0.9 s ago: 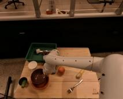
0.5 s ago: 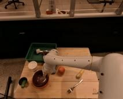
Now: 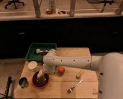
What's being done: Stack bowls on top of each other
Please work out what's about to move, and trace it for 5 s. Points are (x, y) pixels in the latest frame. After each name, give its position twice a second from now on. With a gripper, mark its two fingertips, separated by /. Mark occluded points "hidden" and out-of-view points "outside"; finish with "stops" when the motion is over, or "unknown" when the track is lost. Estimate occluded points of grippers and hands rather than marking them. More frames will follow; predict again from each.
robot's right gripper: (51, 75)/(38, 79) (51, 75)/(38, 78) (51, 74)/(38, 77) (51, 72)/(38, 76) stops

